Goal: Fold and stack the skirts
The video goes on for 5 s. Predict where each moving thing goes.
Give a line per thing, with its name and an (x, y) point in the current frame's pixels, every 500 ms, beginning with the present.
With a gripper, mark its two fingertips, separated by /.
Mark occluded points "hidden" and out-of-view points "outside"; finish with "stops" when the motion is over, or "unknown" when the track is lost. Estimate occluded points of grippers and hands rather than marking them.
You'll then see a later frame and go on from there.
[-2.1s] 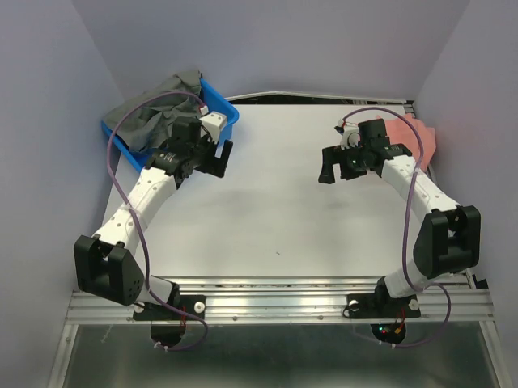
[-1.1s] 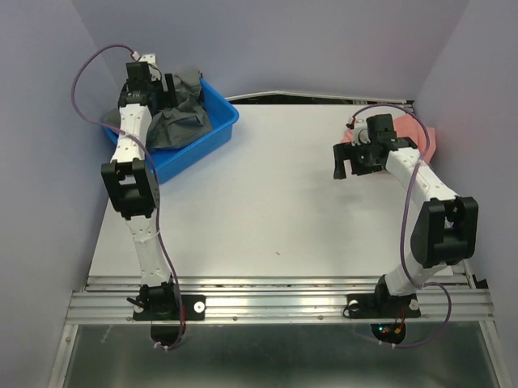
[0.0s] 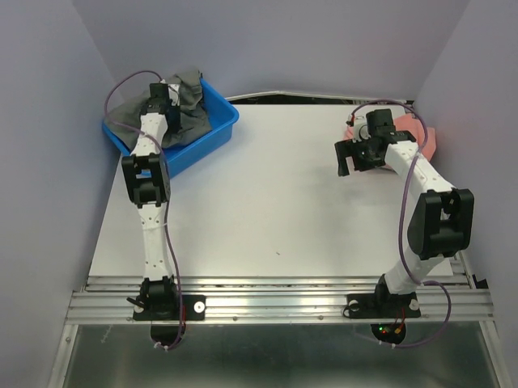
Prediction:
grey pleated skirt: (159, 116) (176, 87) (205, 63) (257, 98) (297, 204) (303, 218) (303, 220) (303, 220) (301, 221) (286, 231) (278, 245)
robot's left gripper: (176, 130)/(176, 130) (150, 13)/(150, 13) (200, 2)/(200, 2) (254, 36)/(254, 36) (295, 219)/(295, 219) (283, 204)/(283, 228) (232, 205)/(246, 211) (230, 227)/(243, 215) (243, 212)/(244, 211) (227, 205)/(227, 205) (214, 203)/(230, 206)
robot's right gripper: (340, 174)/(364, 168) (334, 169)/(358, 165) (332, 165)/(354, 162) (354, 143)/(378, 146) (350, 153)/(372, 152) (336, 165)/(353, 162) (295, 174)/(309, 167) (295, 166)/(309, 160) (300, 164)/(300, 164) (317, 185)/(322, 184) (313, 182)/(325, 185)

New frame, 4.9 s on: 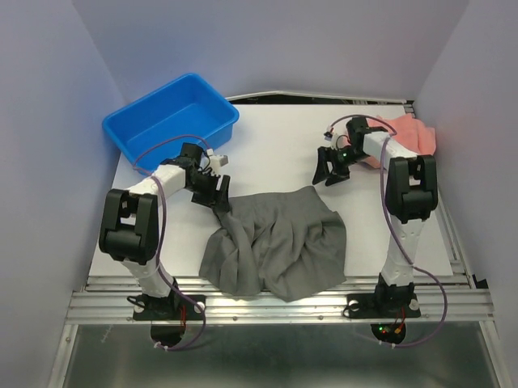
grey pleated skirt: (278, 245) (278, 245) (278, 245) (281, 240) (288, 167) (285, 176) (280, 194) (280, 194) (277, 186) (270, 168) (275, 172)
robot's left gripper: (214, 206)/(229, 209) (214, 203)/(231, 203) (207, 211)/(225, 210) (223, 211)/(223, 211) (226, 127)/(226, 127) (230, 190)/(230, 190) (231, 219)/(231, 219) (229, 221)/(229, 221) (224, 208)/(224, 208) (205, 152)/(205, 152) (193, 143)/(193, 143)
robot's right gripper: (313, 184)/(325, 185) (308, 183)/(317, 188) (305, 194)/(313, 198) (310, 196)/(310, 196) (337, 117)/(337, 117) (341, 200)/(349, 186) (341, 239)/(340, 213) (316, 252)/(307, 231) (304, 216)/(304, 216) (331, 137)/(331, 137) (348, 122)/(348, 122)

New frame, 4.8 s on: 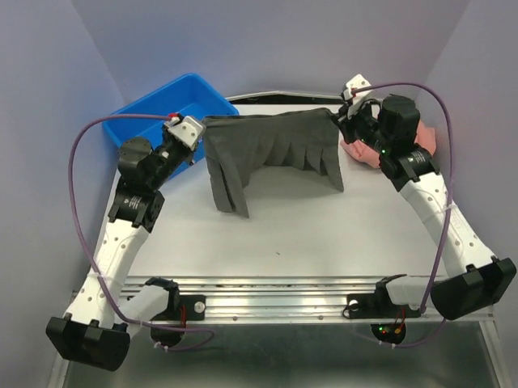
grey pleated skirt: (270, 152) (282, 196) (284, 226) (281, 223) (281, 223) (278, 220) (271, 214) (265, 208) (271, 225) (275, 241) (275, 241)
robot's left gripper: (201, 125)/(201, 125) (187, 177)/(187, 177) (209, 151)/(220, 160) (191, 133)/(211, 145) (223, 196)/(232, 207) (241, 182)/(246, 186) (243, 158)/(253, 165) (229, 191)/(239, 197) (242, 206)/(248, 212) (236, 211)/(243, 221) (228, 158)/(237, 169)
robot's right gripper: (337, 114)/(337, 114) (363, 139)/(363, 139) (328, 146)/(342, 136) (322, 152)/(340, 137) (328, 201)/(335, 192) (330, 231)/(333, 225) (308, 207)/(312, 200) (310, 209)/(315, 202) (323, 250)/(325, 241) (323, 184)/(328, 174) (317, 179)/(322, 171)

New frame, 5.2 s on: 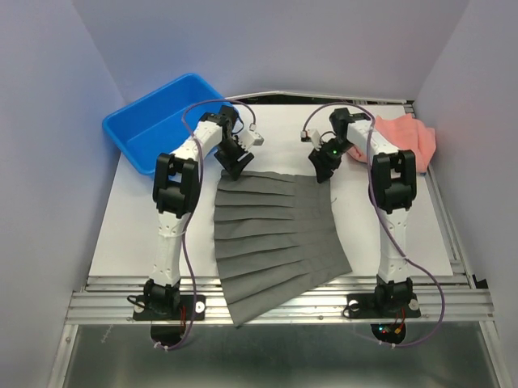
grey pleated skirt: (275, 241) (276, 236) (272, 201) (273, 201) (276, 214) (277, 217) (275, 219) (264, 221) stops
robot's left gripper: (229, 170)/(238, 180) (231, 184)/(231, 184) (227, 133)/(227, 133) (228, 159)/(228, 159) (224, 228)/(229, 238) (237, 215)/(242, 233) (244, 218)/(250, 229) (252, 212)/(257, 225) (298, 206)/(300, 227) (312, 209)/(314, 229) (297, 204)/(301, 225)
robot's right gripper: (319, 183)/(323, 175) (323, 188)/(323, 187) (323, 141)/(323, 141) (332, 159)/(332, 158) (332, 220)/(332, 219) (331, 200)/(335, 184) (324, 214)/(328, 206) (308, 219)/(315, 215) (333, 191)/(342, 189) (336, 209)/(345, 198) (329, 206)/(335, 193)

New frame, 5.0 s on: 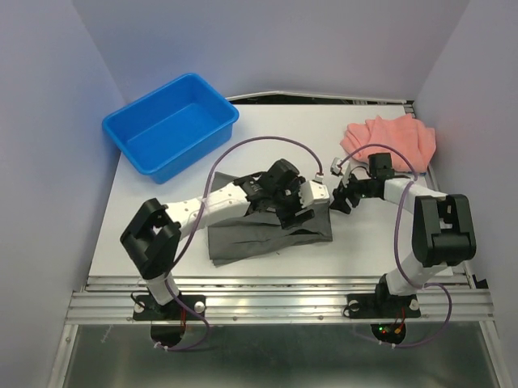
grey pleated skirt: (264, 221) (264, 221) (262, 218) (259, 219) (254, 222) (249, 225) stops
robot's left gripper: (297, 204)/(301, 225) (297, 198)/(301, 222) (297, 199)/(300, 223) (306, 200)/(309, 224) (309, 216)/(310, 233) (310, 202)/(315, 219) (310, 204)/(312, 220) (309, 208)/(309, 210) (310, 202)/(310, 208) (271, 177)/(277, 190) (231, 216)/(236, 223)
robot's right gripper: (329, 206)/(335, 193) (326, 201)/(331, 190) (323, 187)/(323, 187) (316, 191)/(316, 191) (315, 204)/(315, 204) (314, 214)/(314, 214) (314, 214)/(314, 214) (314, 214)/(314, 214) (314, 214)/(314, 215) (324, 182)/(331, 181) (307, 236)/(309, 233)

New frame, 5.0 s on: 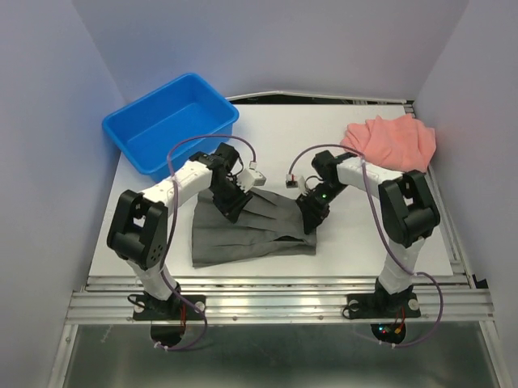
grey pleated skirt: (249, 225) (258, 215) (274, 196) (274, 196) (280, 199) (279, 200) (278, 209) (277, 214) (277, 215) (278, 217) (289, 234)
robot's left gripper: (231, 215)/(237, 222) (252, 193)/(257, 198) (256, 175)/(263, 184) (246, 194)/(254, 202) (244, 179)/(252, 196) (282, 245)/(280, 267) (294, 255)/(294, 276) (294, 268)/(293, 290) (294, 268)/(294, 276) (293, 272)/(293, 273) (293, 279)/(293, 280)
robot's right gripper: (305, 232)/(307, 229) (304, 255)/(306, 250) (309, 182)/(312, 179) (300, 207)/(302, 207) (294, 212)/(298, 214) (288, 210)/(291, 210) (291, 233)/(294, 234) (290, 240)/(294, 241) (291, 241)/(294, 242) (291, 240)/(295, 240) (273, 187)/(277, 185)

